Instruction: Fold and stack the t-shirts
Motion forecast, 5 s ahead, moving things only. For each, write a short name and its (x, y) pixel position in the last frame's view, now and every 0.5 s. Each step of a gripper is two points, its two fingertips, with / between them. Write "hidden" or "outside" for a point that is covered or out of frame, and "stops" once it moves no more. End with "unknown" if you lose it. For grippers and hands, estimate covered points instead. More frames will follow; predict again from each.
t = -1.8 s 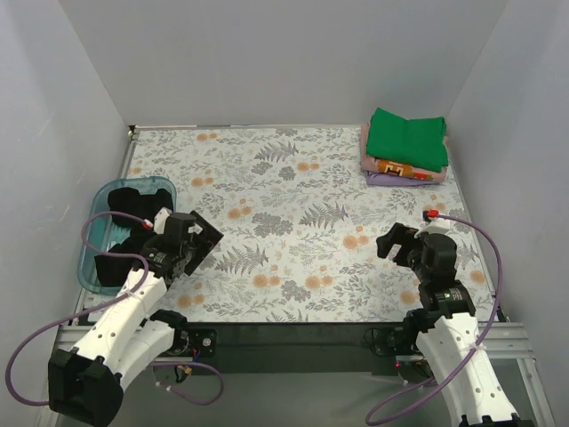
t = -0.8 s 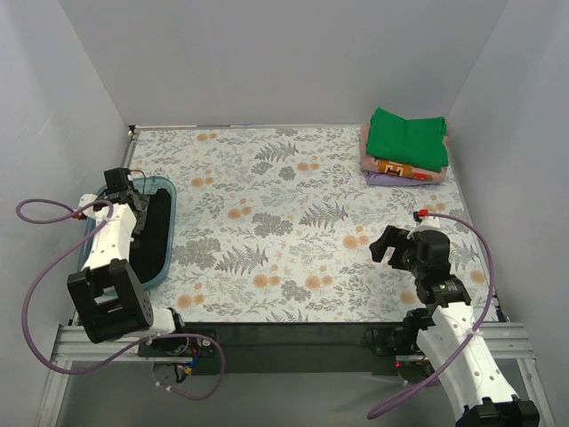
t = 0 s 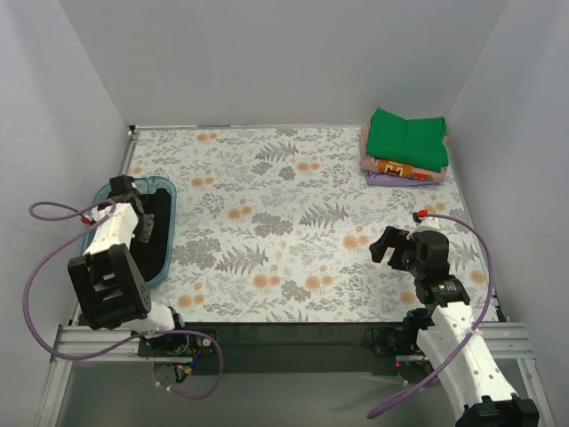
black t-shirt: (140, 235) (149, 203) (183, 175) (296, 179) (317, 211) (302, 232) (300, 233) (302, 224) (305, 225) (307, 233) (304, 241)
robot's left gripper: (148, 238)/(149, 237) (113, 163)/(113, 161) (131, 96)/(132, 95) (303, 100)/(305, 99) (333, 106)/(335, 106) (218, 211)/(219, 210) (218, 237)/(220, 236) (217, 234)/(218, 233) (196, 174)/(197, 172) (123, 162)/(123, 162) (202, 165)/(216, 149)
robot's right gripper: (371, 245)/(398, 250) (371, 244)/(398, 249) (373, 241)/(400, 246) (377, 241)/(404, 247) (386, 238)/(414, 247) (380, 240)/(407, 248) (360, 256)/(385, 262) (369, 246)/(369, 246) (408, 178)/(408, 178) (507, 165)/(507, 165) (408, 137)/(408, 137)

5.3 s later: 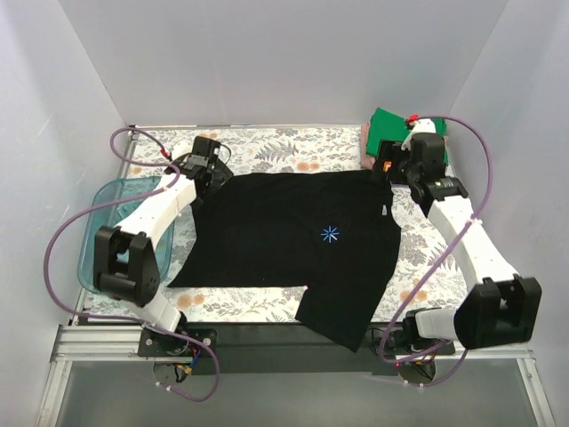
black t-shirt: (300, 242) (304, 236) (308, 230) (311, 224) (308, 222) (306, 222) (304, 227) (303, 232) stops
robot's left gripper: (201, 201)/(223, 180) (202, 245)/(224, 223) (213, 253)/(236, 232) (230, 223)/(252, 204) (202, 227)/(225, 208) (200, 239)/(223, 217) (203, 252)/(226, 229) (214, 272)/(238, 250) (201, 314)/(229, 295) (216, 303)/(228, 295) (219, 294)/(220, 293)
robot's right gripper: (373, 167)/(404, 169) (342, 246)/(369, 246) (347, 232)/(374, 238) (365, 212)/(390, 220) (374, 213)/(402, 220) (337, 262)/(363, 262) (366, 246)/(392, 256) (370, 253)/(396, 261) (381, 240)/(408, 250) (382, 242)/(409, 253) (382, 246)/(410, 257)

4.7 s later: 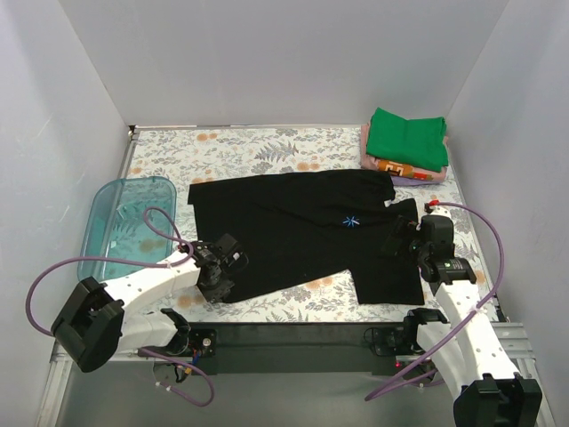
black t-shirt: (303, 234) (304, 233) (305, 231) (302, 223) (300, 223) (300, 223) (299, 223) (298, 207) (335, 189) (315, 236) (302, 260)
robot's left gripper: (221, 300)/(223, 298) (212, 279)/(213, 278) (209, 252)/(210, 251) (211, 245)/(212, 243) (211, 243)/(212, 241) (212, 245)/(213, 243) (211, 243)/(212, 242) (204, 210)/(205, 208) (140, 137)/(141, 136) (84, 126)/(84, 126) (207, 157)/(208, 156)
robot's right gripper: (383, 242)/(411, 253) (377, 249)/(405, 258) (356, 270)/(385, 275) (343, 230)/(370, 234) (372, 250)/(401, 258) (377, 262)/(400, 270) (385, 256)/(387, 257) (407, 206)/(407, 206) (533, 140)/(533, 140) outside (405, 140)/(405, 140)

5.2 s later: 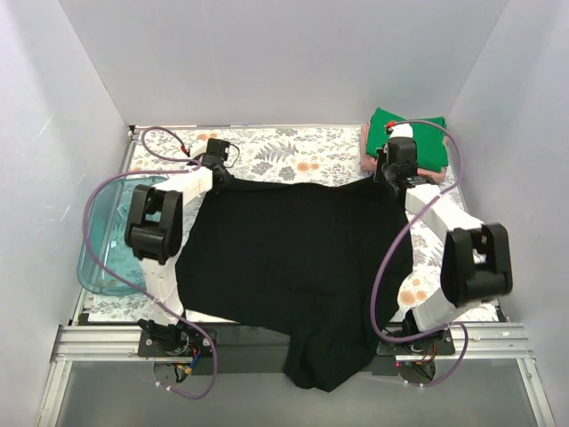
black t-shirt: (300, 264) (300, 264) (295, 272) (291, 278) (290, 279) (289, 280) (290, 280) (292, 280) (297, 272) stops
robot's left gripper: (221, 185)/(223, 184) (221, 177)/(222, 176) (215, 179)/(217, 177) (207, 187)/(209, 186) (207, 191)/(208, 190) (198, 203)/(209, 193) (204, 196)/(221, 182) (215, 203)/(231, 189) (212, 206)/(225, 189) (200, 220)/(211, 201) (197, 222)/(208, 204)
robot's right gripper: (382, 168)/(382, 168) (379, 169)/(379, 169) (380, 215)/(380, 215) (370, 253)/(370, 253) (358, 267)/(358, 267) (348, 272)/(363, 278) (354, 243)/(382, 252) (368, 231)/(394, 241) (372, 196)/(396, 207) (376, 193)/(400, 203) (352, 199)/(376, 205)

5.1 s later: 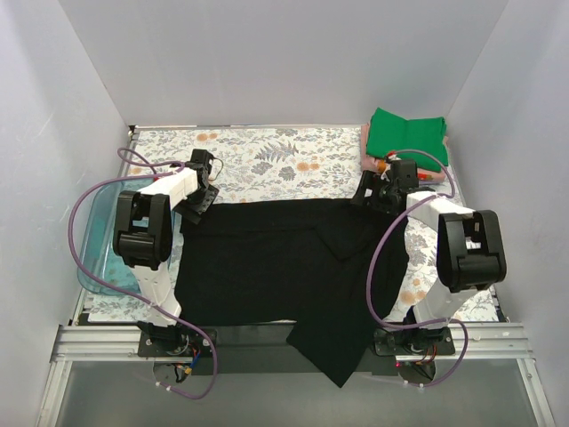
black t-shirt: (300, 270) (300, 264) (299, 254) (297, 254) (293, 256) (293, 256) (294, 256) (296, 256) (299, 253) stops
robot's left gripper: (196, 222)/(208, 204) (196, 210)/(208, 193) (200, 195)/(214, 178) (190, 213)/(206, 193) (183, 247)/(198, 225) (183, 252)/(198, 230) (187, 251)/(202, 229) (203, 213)/(218, 195) (207, 204)/(222, 188) (197, 221)/(213, 202) (197, 294)/(214, 273)
robot's right gripper: (352, 201)/(376, 207) (355, 189)/(379, 195) (353, 182)/(378, 185) (330, 211)/(356, 210) (342, 252)/(370, 253) (340, 250)/(367, 251) (336, 224)/(364, 224) (345, 207)/(372, 208) (344, 197)/(370, 198) (347, 195)/(375, 196) (346, 235)/(374, 235)

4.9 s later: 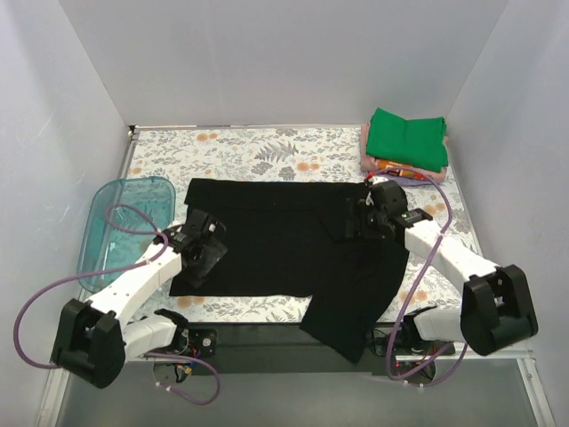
black t-shirt: (299, 250) (299, 250) (299, 250) (298, 249) (297, 250) (297, 251) (295, 249) (293, 243) (292, 237) (292, 228) (293, 224)
robot's left gripper: (204, 278)/(221, 258) (193, 305)/(211, 284) (193, 300)/(209, 281) (194, 295)/(207, 281) (199, 286)/(200, 285) (199, 286)/(200, 284) (199, 286)/(200, 284) (199, 285)/(201, 284) (204, 270)/(205, 269) (206, 247)/(207, 245) (208, 230)/(209, 229)
robot's right gripper: (344, 231)/(372, 231) (347, 235)/(374, 235) (346, 238)/(374, 238) (346, 238)/(374, 238) (344, 249)/(371, 248) (321, 337)/(341, 314) (333, 353)/(343, 337) (343, 315)/(343, 315) (349, 262)/(349, 262) (354, 226)/(354, 226) (354, 204)/(354, 204)

